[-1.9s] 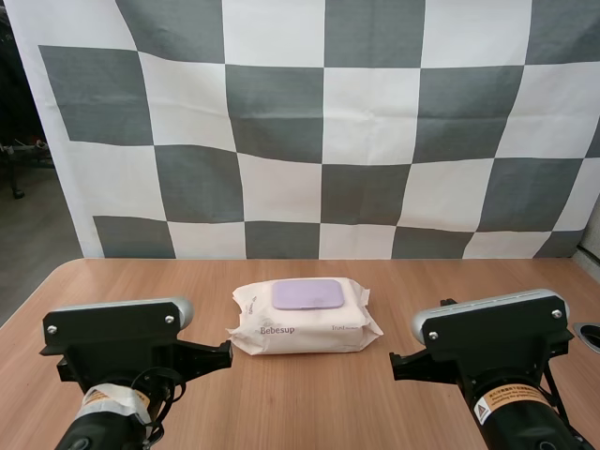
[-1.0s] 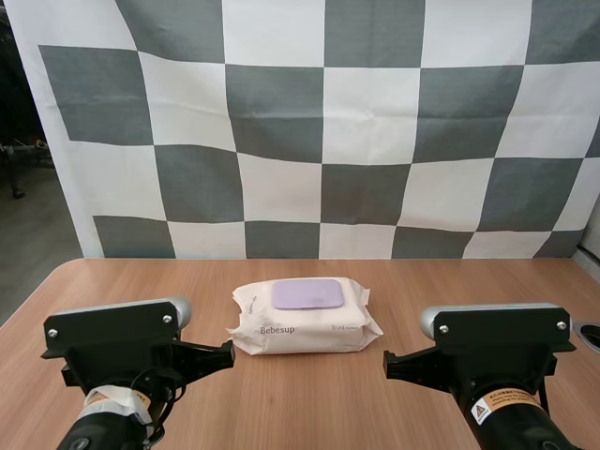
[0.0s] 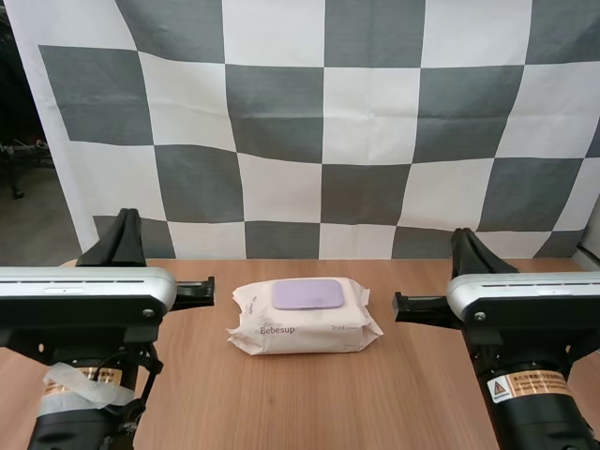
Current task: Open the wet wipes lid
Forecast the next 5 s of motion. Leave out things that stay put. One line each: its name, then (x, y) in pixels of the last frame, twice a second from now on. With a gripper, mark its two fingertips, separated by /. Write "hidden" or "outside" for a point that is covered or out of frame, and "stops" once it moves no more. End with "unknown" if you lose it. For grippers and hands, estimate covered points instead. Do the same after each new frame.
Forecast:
robot's left gripper: (130, 217)/(130, 217) outside outside (124, 89)/(124, 89) (130, 222)/(130, 222) (180, 263)/(180, 263) (189, 321)/(189, 321) (215, 330)/(215, 330) (223, 288)/(241, 302) (229, 323)/(245, 339) (248, 325)/(263, 340)
robot's right gripper: (465, 236)/(465, 236) (576, 79)/(576, 79) outside (476, 42)/(476, 42) (463, 196)/(463, 196) (448, 220)/(448, 220) (448, 238)/(448, 238) (443, 246)/(443, 246) (440, 255)/(440, 255) stops

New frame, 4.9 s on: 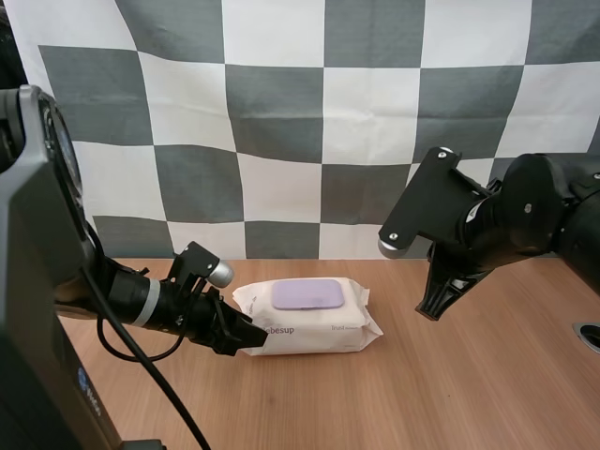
wet wipes pack with purple lid: (305, 316) (303, 315) (303, 315) (303, 315) (302, 315) (302, 319) (303, 326) (303, 328) stops
robot's left gripper: (249, 325)/(264, 339) (236, 307)/(252, 322) (236, 288)/(252, 303) (239, 297)/(256, 313) (246, 304)/(261, 323) (251, 310)/(264, 325) (264, 348)/(264, 348) (264, 351)/(264, 352) (264, 352)/(264, 352) (261, 358)/(261, 358) (259, 362)/(259, 362)
robot's right gripper: (441, 258)/(441, 258) (441, 258)/(441, 258) (441, 258)/(441, 258) (441, 265)/(441, 265) (441, 265)/(441, 265) (441, 266)/(441, 266) (427, 272)/(427, 272) (373, 323)/(373, 321) (330, 334)/(340, 307) (327, 343)/(331, 314) (322, 332)/(326, 303)

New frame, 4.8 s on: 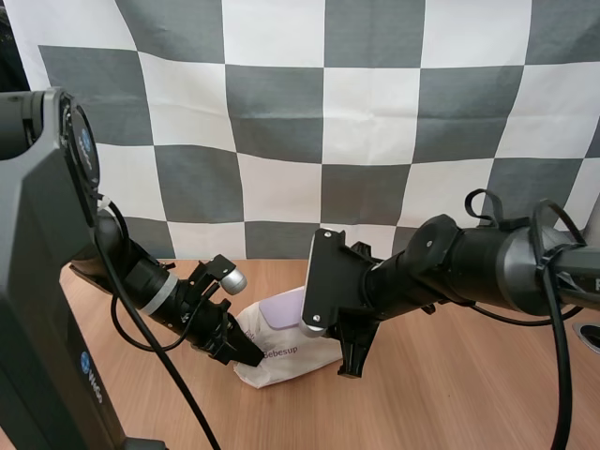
wet wipes pack with purple lid: (300, 334) (304, 329) (307, 325) (310, 322) (307, 325) (307, 326) (307, 326) (306, 325) (300, 325) (292, 327) (292, 327)
robot's left gripper: (259, 360)/(260, 360) (258, 362)/(259, 362) (266, 347)/(266, 347) (272, 343)/(272, 343) (267, 348)/(267, 348) (265, 349)/(265, 349) (265, 349)/(265, 349) (265, 349)/(265, 349) (268, 358)/(268, 358) (265, 365)/(265, 365) (263, 365)/(263, 365)
robot's right gripper: (325, 333)/(329, 304) (326, 332)/(330, 304) (313, 331)/(317, 302) (318, 310)/(322, 285) (328, 323)/(329, 298) (329, 320)/(329, 299) (319, 318)/(320, 297) (320, 308)/(320, 303) (323, 288)/(324, 283) (315, 263)/(315, 263) (337, 297)/(337, 297)

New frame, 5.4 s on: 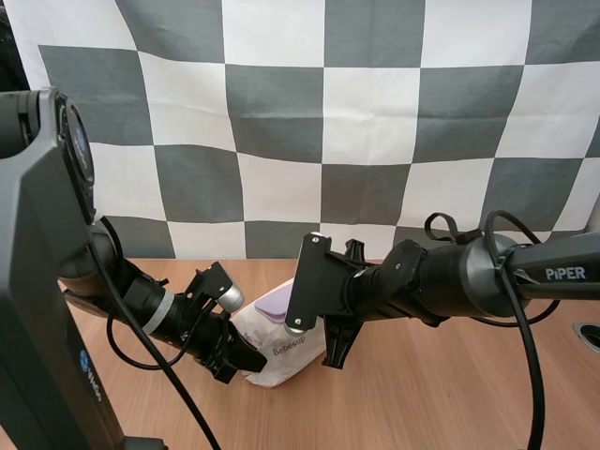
robot's left gripper: (263, 365)/(263, 365) (263, 365)/(263, 365) (264, 366)/(264, 366) (264, 367)/(264, 367) (262, 367)/(262, 367) (244, 338)/(252, 356) (208, 279)/(222, 288) (201, 193)/(201, 193) (97, 164)/(97, 164) (98, 261)/(98, 261) (131, 279)/(131, 279)
robot's right gripper: (324, 306)/(324, 306) (311, 297)/(311, 297) (289, 273)/(289, 273) (281, 256)/(281, 256) (282, 248)/(282, 248) (283, 238)/(291, 227) (344, 163)/(346, 161) (424, 147)/(425, 147) (526, 138)/(526, 138) (470, 208)/(470, 208) (451, 254)/(451, 254)

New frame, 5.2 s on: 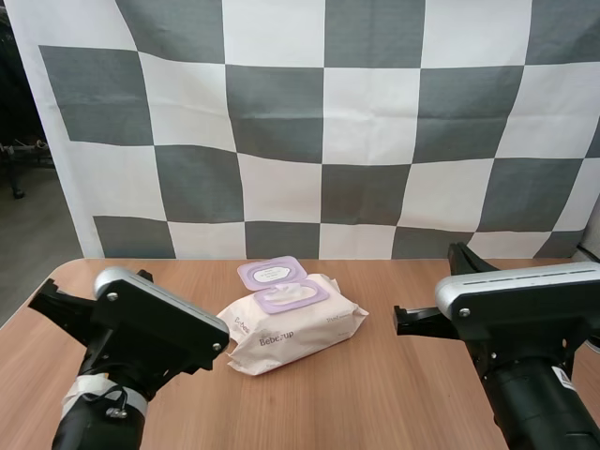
robot's left gripper: (135, 276)/(135, 276) (167, 304)/(167, 304) (139, 282)/(139, 282) (161, 309)/(161, 309) (126, 329)/(126, 329) (159, 323)/(159, 323) (183, 320)/(183, 320) stops
robot's right gripper: (452, 253)/(452, 253) (475, 254)/(475, 254) (445, 266)/(445, 266) (410, 274)/(410, 274) (443, 268)/(443, 268) (368, 319)/(368, 319) (386, 327)/(386, 327) (408, 322)/(408, 322) (411, 321)/(411, 321) stops

